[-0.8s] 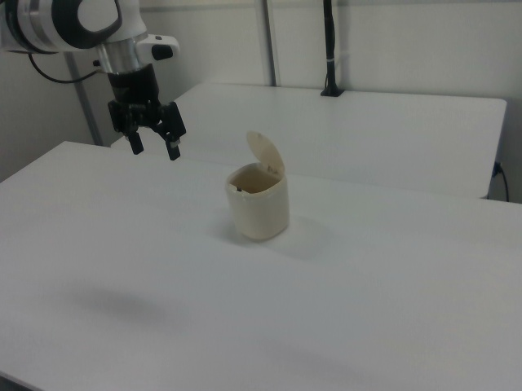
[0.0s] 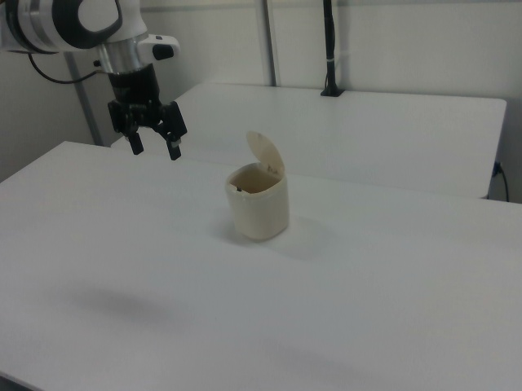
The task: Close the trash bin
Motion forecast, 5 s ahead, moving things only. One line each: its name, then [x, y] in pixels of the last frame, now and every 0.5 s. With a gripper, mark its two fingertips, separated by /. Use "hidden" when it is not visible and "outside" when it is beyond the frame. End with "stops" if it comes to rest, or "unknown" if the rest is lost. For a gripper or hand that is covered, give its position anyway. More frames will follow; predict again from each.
cream trash bin lid: [266, 153] [266, 153] [266, 153] [266, 153] [266, 153] [265, 155] [262, 162] [258, 170] [256, 177] stops
gripper: [176, 158]/[142, 153] [174, 160]/[153, 158] [177, 157]/[176, 157] [215, 143]/[215, 143] [262, 124]/[261, 124] [281, 123]/[281, 123] [273, 128]/[273, 128] [253, 163]/[253, 163] [244, 182]/[244, 182] stops

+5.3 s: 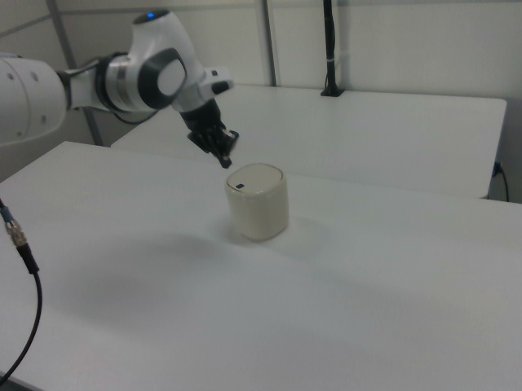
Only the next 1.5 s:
gripper: [229, 166]/[228, 165] [180, 152]/[178, 152] [171, 154]/[162, 154] [173, 153]/[145, 149]

